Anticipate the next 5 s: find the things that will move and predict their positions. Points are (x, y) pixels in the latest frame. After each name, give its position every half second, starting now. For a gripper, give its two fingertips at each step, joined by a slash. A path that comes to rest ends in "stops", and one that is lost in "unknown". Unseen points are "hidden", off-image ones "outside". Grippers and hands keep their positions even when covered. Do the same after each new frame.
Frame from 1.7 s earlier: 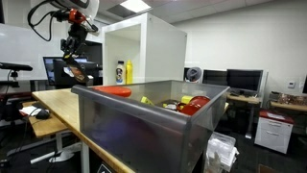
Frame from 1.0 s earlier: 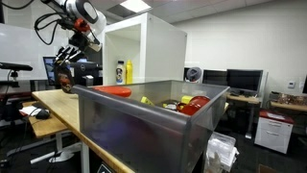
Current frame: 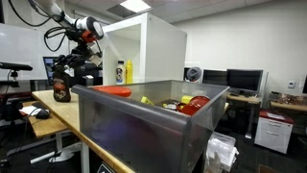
gripper: (59, 71)/(54, 70) (60, 71)/(54, 70) (63, 71)/(53, 70) (70, 69)/(54, 67) (77, 62)/(61, 61) (86, 63)/(71, 64) (90, 62)/(75, 63) (90, 59)/(77, 60) (88, 59)/(74, 60) (88, 59)/(74, 60) (84, 58)/(69, 59)

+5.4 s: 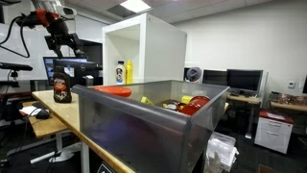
dark brown syrup bottle: (62, 87) (62, 87) (62, 87) (62, 87) (62, 87) (65, 86) (71, 83) (77, 79) (83, 76) (89, 75) (95, 73)
gripper: (78, 58)/(63, 59) (72, 64)/(55, 64) (68, 68)/(51, 68) (68, 69)/(51, 69) (68, 71)/(55, 71) (68, 71)/(61, 71) (73, 68)/(68, 68) (78, 64)/(73, 64) (82, 67)/(77, 67) (89, 62)/(85, 63) (97, 60)/(93, 60)

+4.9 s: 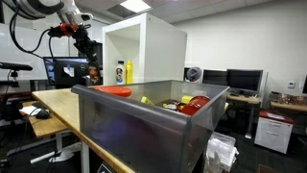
dark brown syrup bottle: (94, 73) (102, 71) (108, 70) (110, 71) (111, 72) stops
gripper: (96, 60)/(92, 60) (105, 59)/(101, 59) (111, 58)/(107, 58) (113, 60)/(110, 60) (113, 63)/(110, 62) (113, 63)/(110, 62) (113, 63)/(110, 62) (114, 63)/(111, 63) stops

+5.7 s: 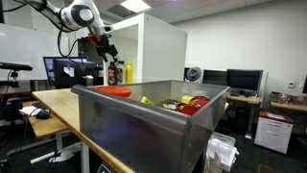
gripper: (116, 62)/(107, 62) (108, 59)/(98, 60) (103, 55)/(95, 57) (110, 51)/(106, 53) (118, 48)/(118, 48) (125, 44)/(125, 44) (132, 45)/(132, 45) (136, 47)/(136, 47) (135, 48)/(135, 48) (136, 49)/(136, 49) (140, 50)/(140, 50)

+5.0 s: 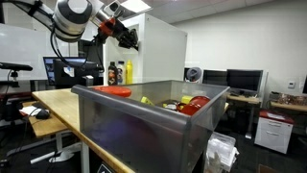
gripper: (140, 50)/(140, 50) (141, 50)/(141, 50) (142, 50)/(142, 50) (142, 51)/(142, 52) (128, 63)/(128, 63) (105, 72)/(105, 73) (90, 73)/(87, 73) (86, 67)/(77, 67) (83, 64)/(71, 64) (82, 64)/(71, 64) (87, 61)/(76, 61)

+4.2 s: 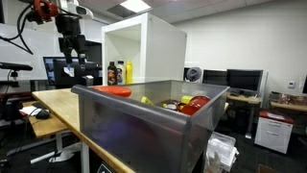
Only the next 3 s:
gripper: (82, 64)/(71, 64) (82, 64)/(71, 64) (88, 57)/(76, 58) (86, 56)/(75, 57) (83, 59)/(71, 59) (78, 63)/(65, 63) (76, 64)/(63, 64)

